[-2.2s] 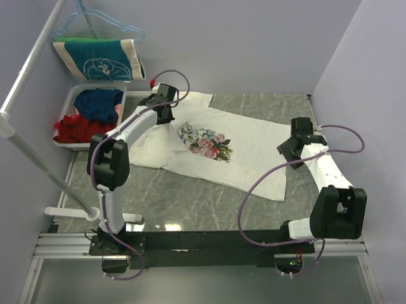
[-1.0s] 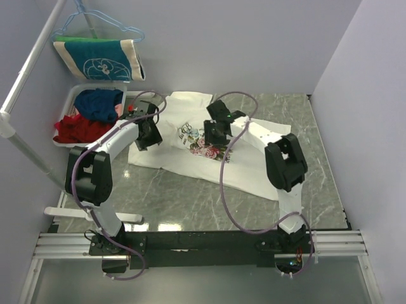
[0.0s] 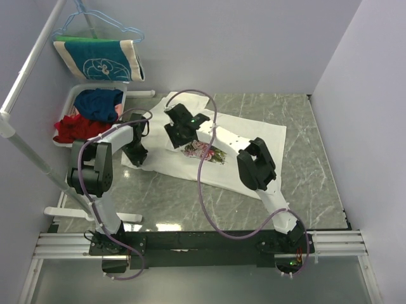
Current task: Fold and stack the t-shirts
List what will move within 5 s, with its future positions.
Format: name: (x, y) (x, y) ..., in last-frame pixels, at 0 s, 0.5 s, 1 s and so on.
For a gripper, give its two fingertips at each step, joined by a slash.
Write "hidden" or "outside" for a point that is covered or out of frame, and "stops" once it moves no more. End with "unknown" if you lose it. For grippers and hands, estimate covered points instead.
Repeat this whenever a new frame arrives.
white t-shirt with floral print: (206, 144) (205, 145) (204, 145) (204, 145) (205, 145) (207, 145) (208, 145) (208, 145) (207, 145) (206, 149) (208, 160)
robot's left gripper: (137, 166)/(140, 164) (137, 162)/(141, 159) (136, 160)/(141, 157) (134, 163)/(140, 161) (135, 171)/(139, 168) (134, 172)/(137, 170) (131, 154)/(135, 152) (143, 157)/(145, 156) (140, 160)/(143, 159) (133, 167)/(136, 165) (128, 179)/(131, 178)
robot's right gripper: (175, 145)/(182, 142) (172, 149)/(178, 145) (165, 151)/(171, 146) (171, 148)/(173, 146) (182, 139)/(183, 138) (193, 132)/(199, 130) (211, 136)/(217, 135) (239, 167)/(245, 167) (239, 179)/(244, 180) (241, 184)/(245, 185) (250, 197)/(253, 197)

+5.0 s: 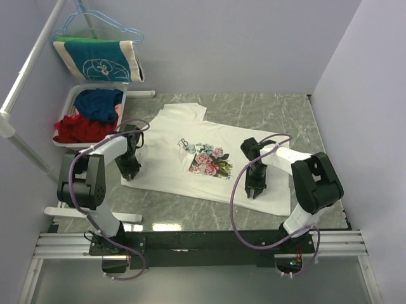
robot's left gripper: (128, 179)/(131, 178) (128, 155)/(134, 151) (154, 132)/(158, 129) (153, 138)/(158, 137) (148, 143)/(152, 142) (146, 152)/(151, 150) (147, 159)/(153, 157) (147, 130)/(154, 127) (155, 127)/(162, 124) (154, 120)/(161, 118) (151, 117)/(160, 115)
robot's right gripper: (250, 197)/(254, 197) (255, 172)/(260, 173) (235, 139)/(242, 141) (246, 141)/(253, 143) (248, 143)/(255, 146) (248, 145)/(255, 147) (247, 146)/(253, 148) (250, 141)/(256, 143) (250, 136)/(257, 138) (248, 136)/(254, 138) (228, 137)/(235, 137)

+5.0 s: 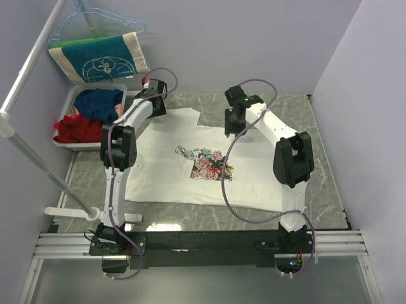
robot's left gripper: (151, 117)/(160, 115) (149, 103)/(159, 100) (144, 116)/(154, 113) (143, 118)/(152, 115) (142, 120)/(152, 117) (144, 115)/(154, 112) (146, 118)/(155, 115) (149, 117)/(157, 114) (149, 122)/(158, 119) (152, 124)/(155, 124) (153, 124)/(153, 124)
robot's right gripper: (228, 137)/(235, 137) (185, 162)/(192, 159) (163, 184)/(169, 179) (161, 200)/(165, 195) (161, 201)/(165, 196) (161, 216)/(164, 211) (170, 194)/(174, 190) (178, 152)/(186, 148) (202, 136)/(210, 134) (209, 135)/(216, 134) (212, 136)/(219, 135)

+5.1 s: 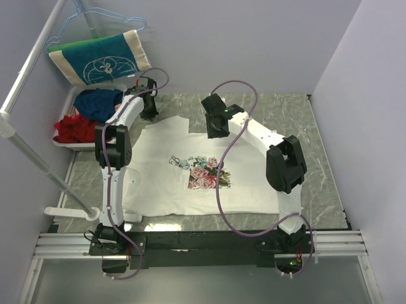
robot's left gripper: (153, 121)/(153, 121) (153, 111)/(158, 110) (162, 130)/(167, 129) (164, 130)/(168, 129) (174, 139)/(177, 139) (171, 133)/(175, 132) (171, 126)/(175, 126) (171, 137)/(175, 137) (174, 140)/(174, 140) (169, 123)/(169, 123) (162, 117)/(169, 116)

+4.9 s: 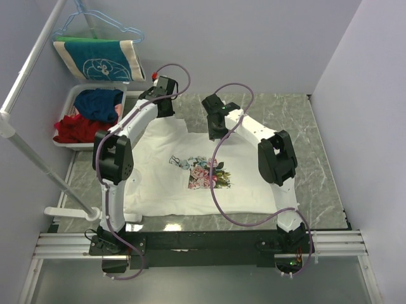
robot's left gripper: (164, 115)/(167, 115) (158, 119)/(167, 118) (162, 124)/(170, 122) (173, 132)/(174, 132) (169, 128)/(169, 128) (164, 124)/(164, 124) (163, 134)/(176, 132) (154, 119)/(167, 115) (152, 121)/(164, 115) (154, 126)/(166, 120) (159, 129)/(169, 124)
robot's right gripper: (215, 140)/(221, 139) (215, 140)/(221, 139) (214, 140)/(220, 140) (214, 140)/(221, 139) (214, 140)/(220, 139) (215, 140)/(221, 139) (215, 139)/(221, 139) (208, 135)/(215, 135) (182, 125)/(186, 126) (183, 133)/(184, 134) (201, 137)/(201, 137)

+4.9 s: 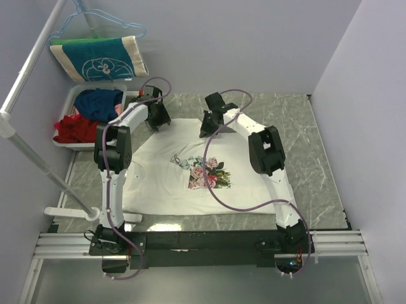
robot's left gripper: (159, 130)/(169, 125) (162, 127)/(170, 123) (157, 137)/(161, 135) (154, 138)/(163, 135) (163, 129)/(173, 126) (170, 129)/(170, 129) (169, 125)/(169, 125) (162, 119)/(162, 119) (153, 117)/(153, 117) stops
robot's right gripper: (201, 137)/(201, 137) (201, 137)/(201, 137) (202, 137)/(202, 137) (203, 137)/(203, 137) (203, 138)/(203, 138) (202, 137)/(203, 137) (208, 130)/(211, 131) (246, 124)/(250, 125) (261, 129)/(265, 130) (271, 132)/(278, 135) (271, 131)/(277, 134)

